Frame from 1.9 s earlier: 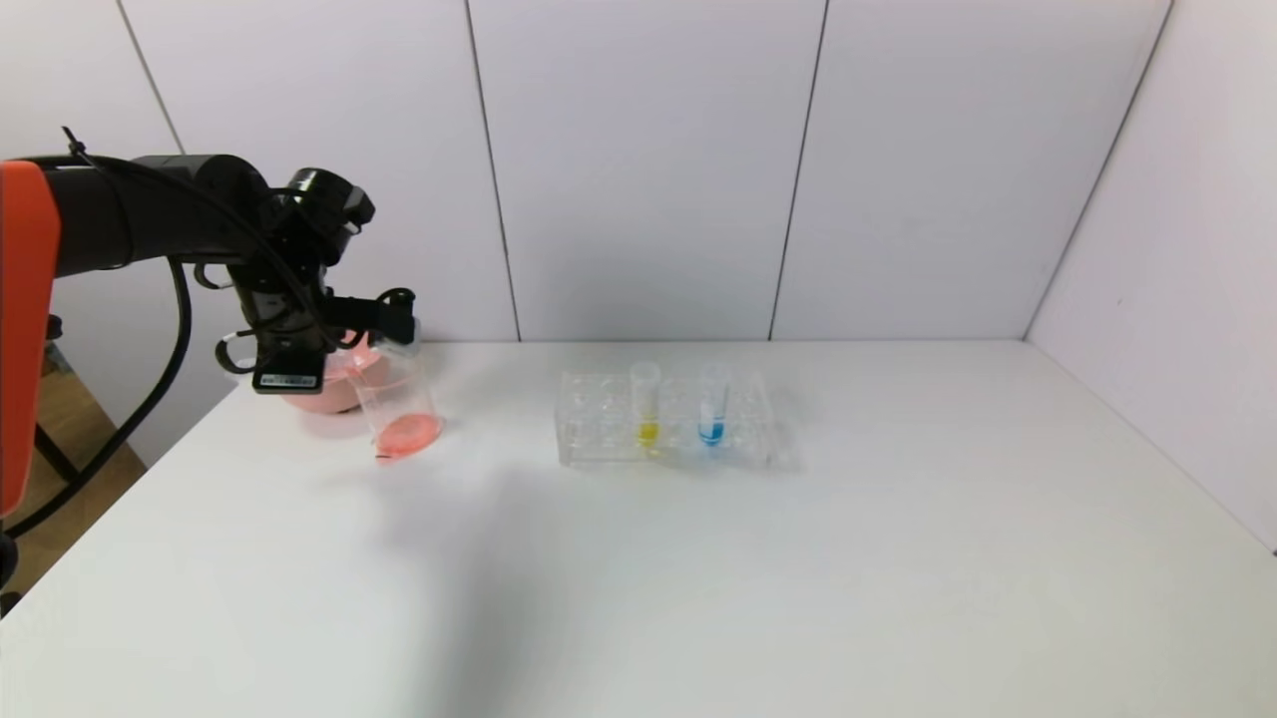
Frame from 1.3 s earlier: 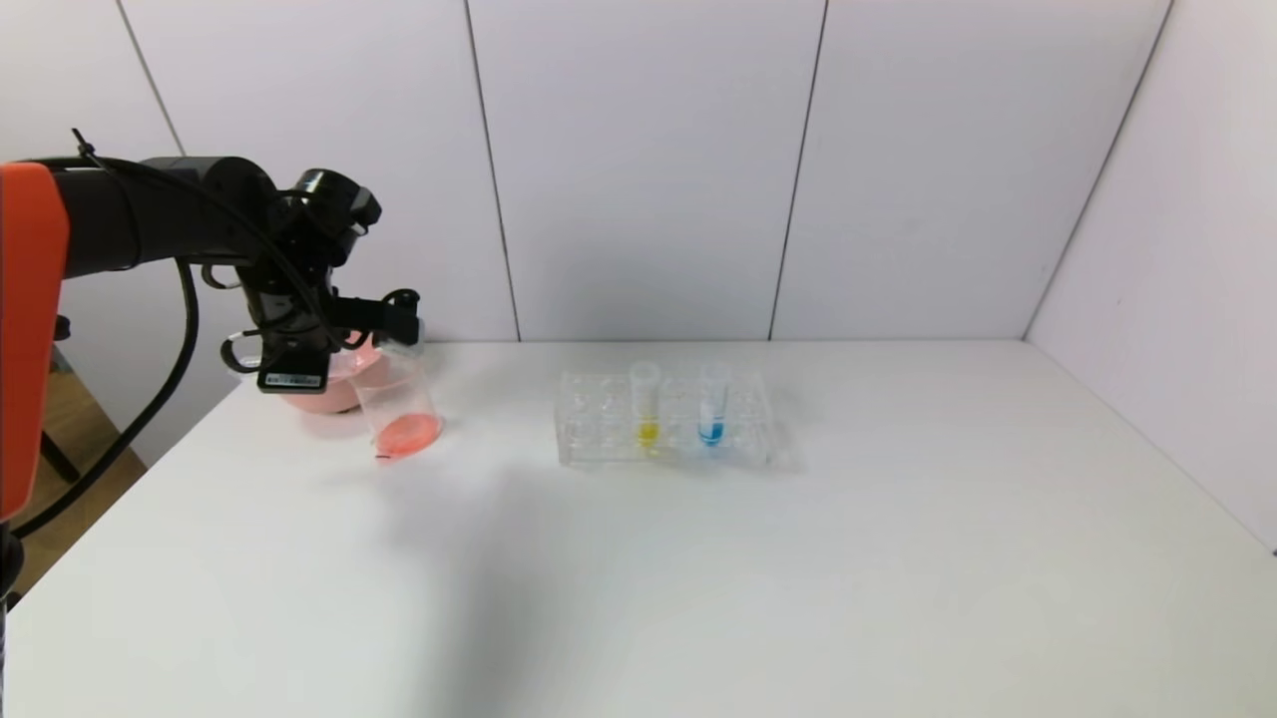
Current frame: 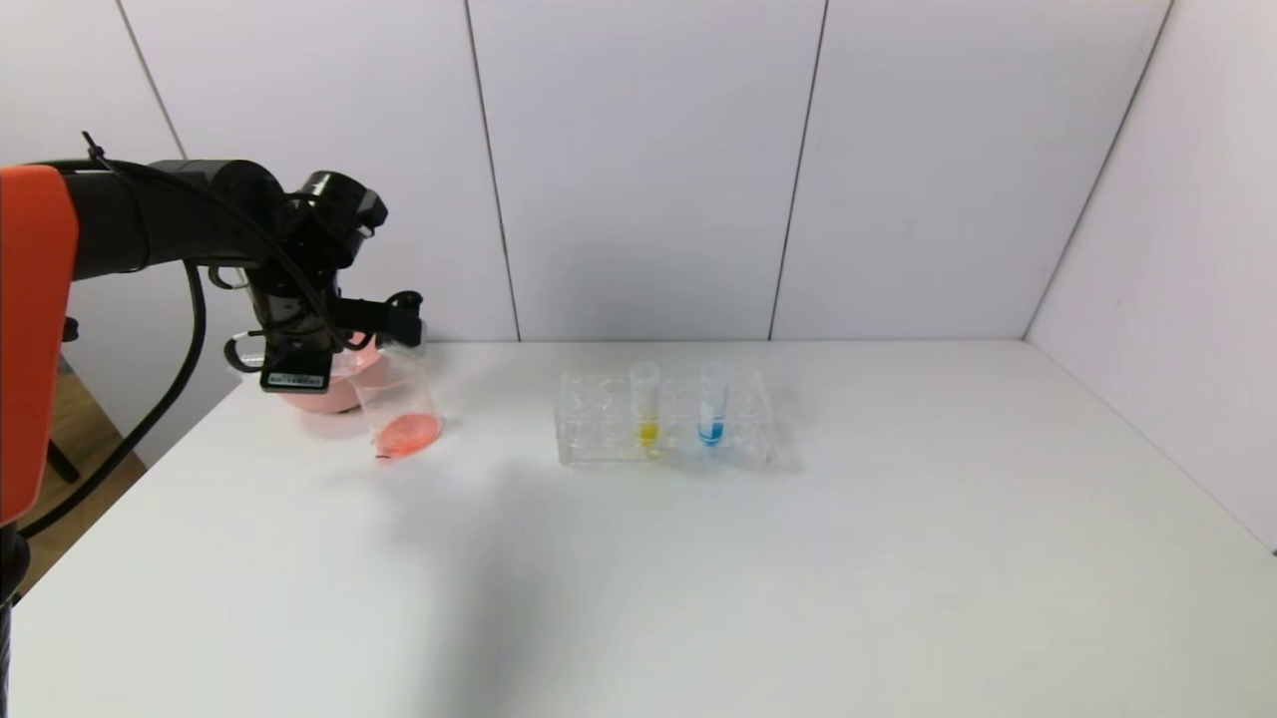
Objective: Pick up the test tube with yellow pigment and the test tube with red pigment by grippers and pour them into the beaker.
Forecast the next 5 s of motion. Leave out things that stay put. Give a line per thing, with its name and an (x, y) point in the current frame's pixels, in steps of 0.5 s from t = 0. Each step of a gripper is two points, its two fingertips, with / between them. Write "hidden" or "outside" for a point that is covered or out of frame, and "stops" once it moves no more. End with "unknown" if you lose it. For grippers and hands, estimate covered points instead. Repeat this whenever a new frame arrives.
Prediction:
clear test tube with red pigment residue: (307, 349) (307, 349) (310, 345) (313, 341) (313, 317) (308, 281) (303, 253) (310, 244) (317, 236) (319, 242) (315, 266)
robot's left gripper: (309, 356)/(307, 375) (310, 356)/(308, 375) (306, 353)/(304, 372) (318, 338)/(320, 358) (321, 313)/(330, 330) (314, 270)/(326, 284) (305, 238)/(321, 249) (315, 203)/(333, 209) (309, 219)/(328, 221) (318, 230)/(336, 230) (308, 253)/(326, 253)

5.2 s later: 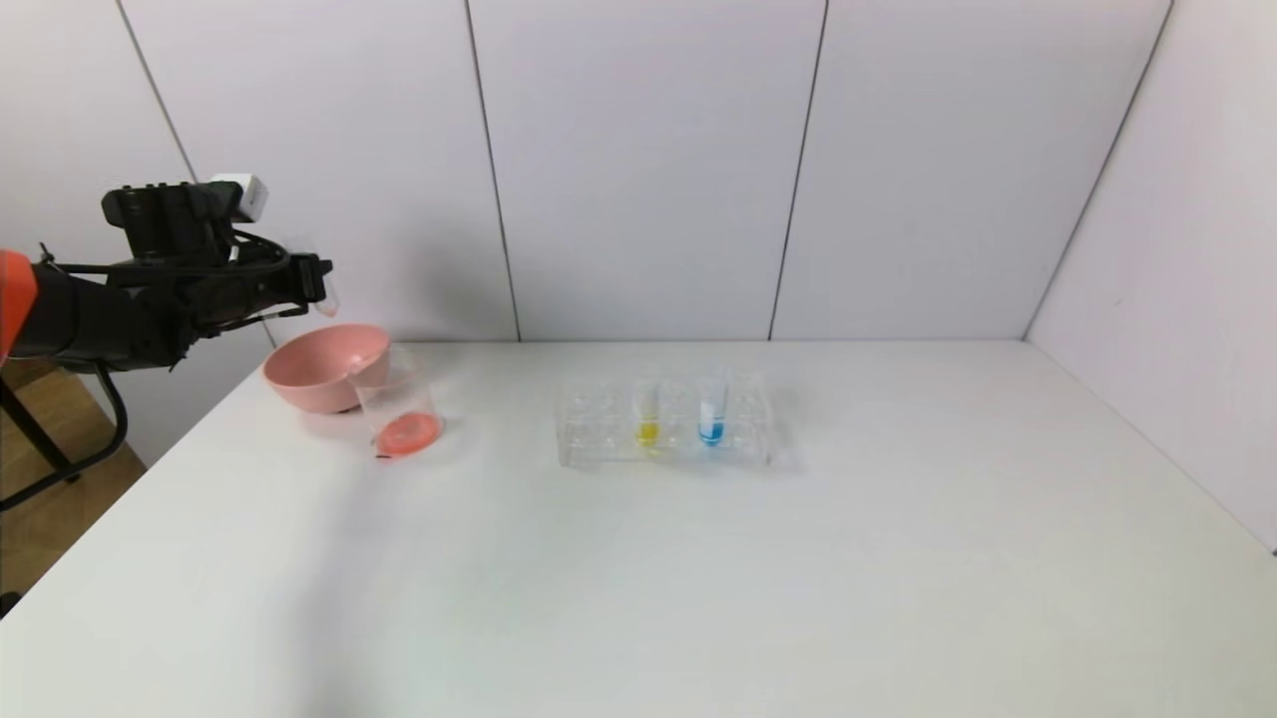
clear test tube with red pigment residue: (313, 275) (321, 303) (331, 327) (333, 332) (336, 343) (344, 355) stops
robot's left gripper: (305, 263)/(323, 263) (317, 290)/(333, 289) (322, 313)/(338, 313) (323, 319)/(339, 319) (322, 330)/(339, 329) (302, 329)/(357, 328) (292, 323)/(362, 323) (274, 303)/(350, 304) (258, 274)/(348, 280) (195, 302)/(302, 314) (198, 345)/(309, 373)

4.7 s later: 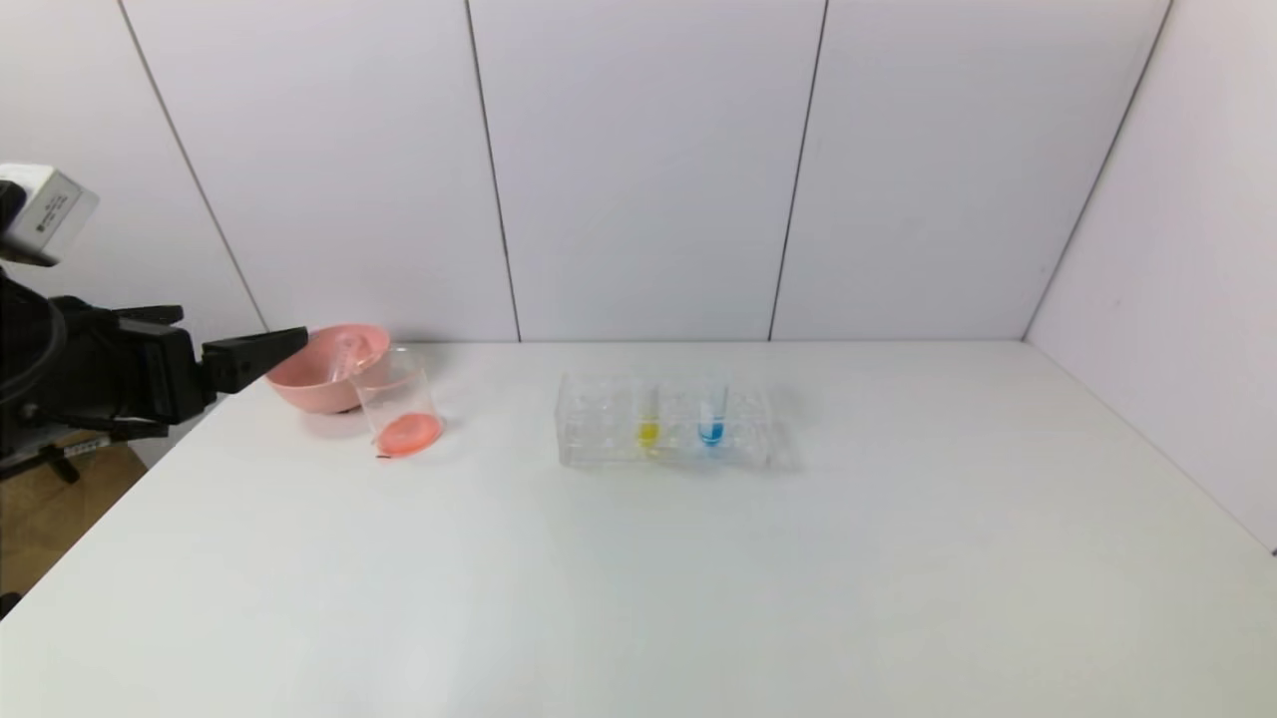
robot's left gripper: (180, 313)/(292, 328) (219, 355)/(327, 390) (282, 381)/(380, 431) (389, 390)/(477, 441) (505, 372)/(589, 412) (562, 396)/(645, 425) (587, 384)/(667, 405) (602, 376)/(679, 393) (610, 377)/(685, 393) (611, 378)/(685, 393) (627, 377)/(666, 385)

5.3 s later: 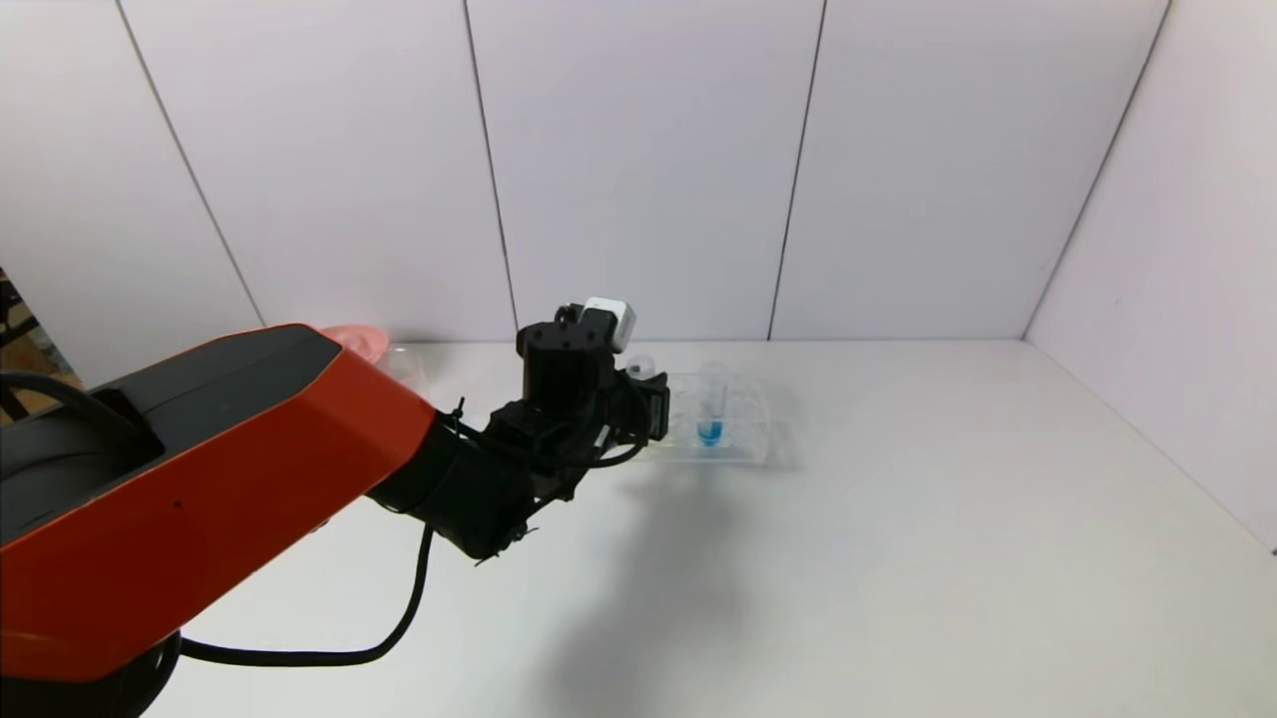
test tube with yellow pigment: (645, 401) (642, 389) (639, 368) (629, 334) (613, 302) (550, 270) (463, 255) (372, 257) (318, 273) (278, 297) (258, 318)
robot's left gripper: (639, 372)/(657, 376) (639, 363)/(657, 366) (637, 343)/(656, 347) (633, 305)/(653, 310) (619, 270)/(640, 275) (576, 241)/(599, 246) (450, 215)/(474, 219) (367, 218)/(392, 220) (301, 236)/(326, 236) (257, 261)/(281, 261) (254, 280)/(275, 282)

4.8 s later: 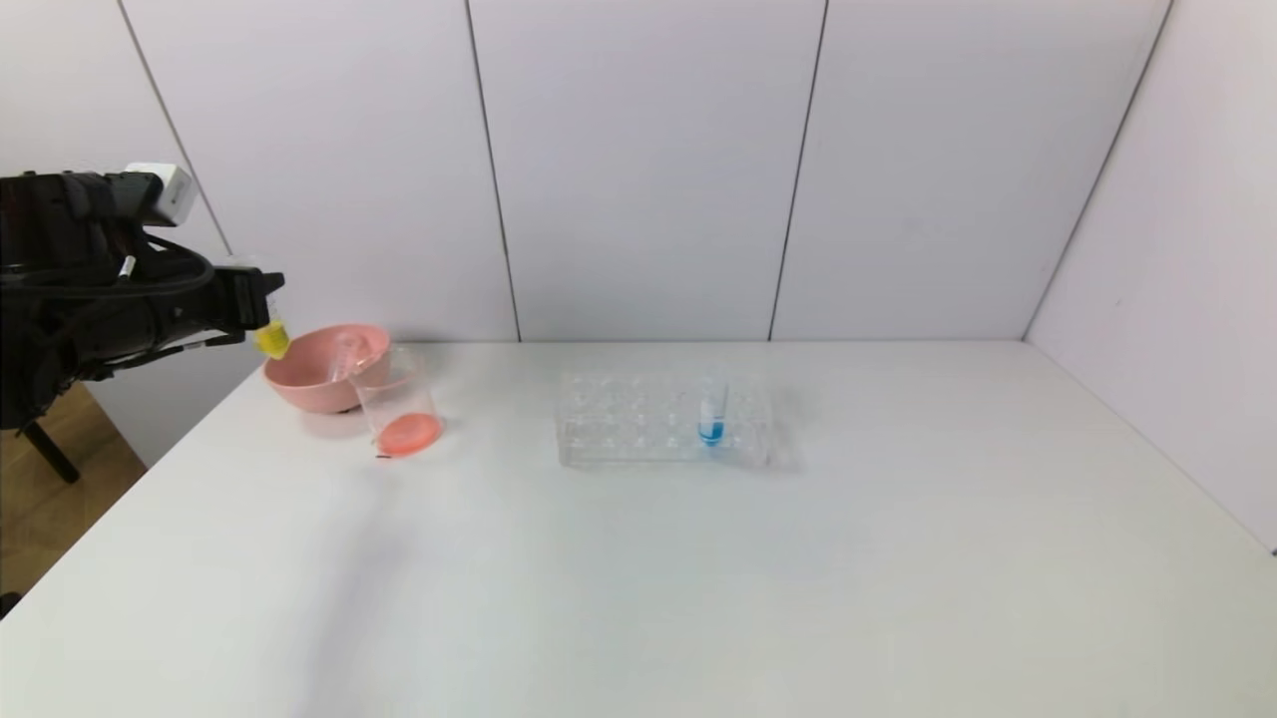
test tube with yellow pigment: (261, 311) (252, 328) (258, 341) (265, 336) (265, 333) (282, 323) (288, 330) (291, 341) (291, 336) (287, 340) (282, 355)
robot's left gripper: (250, 276)/(272, 276) (252, 295)/(272, 298) (264, 313)/(282, 318) (271, 312)/(288, 320) (276, 310)/(290, 321) (295, 297)/(306, 309) (303, 312)/(311, 326) (310, 320)/(317, 335) (310, 314)/(316, 329) (308, 318)/(312, 333) (307, 337)/(310, 353)

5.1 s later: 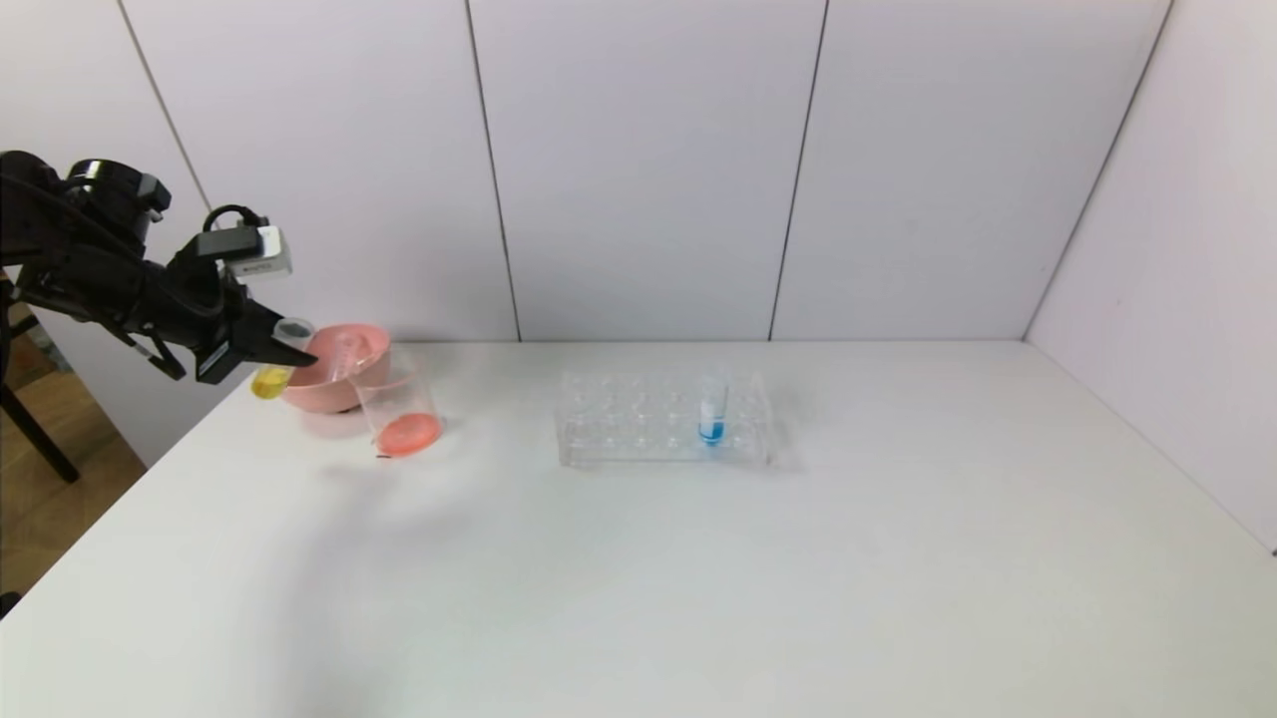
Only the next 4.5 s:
test tube with yellow pigment: (281, 357) (279, 358) (281, 357) (294, 354) (300, 355) stops
robot's left gripper: (306, 339)/(308, 354) (299, 345)/(302, 361) (307, 343)/(308, 360) (322, 340)/(323, 357) (331, 344)/(332, 361) stops

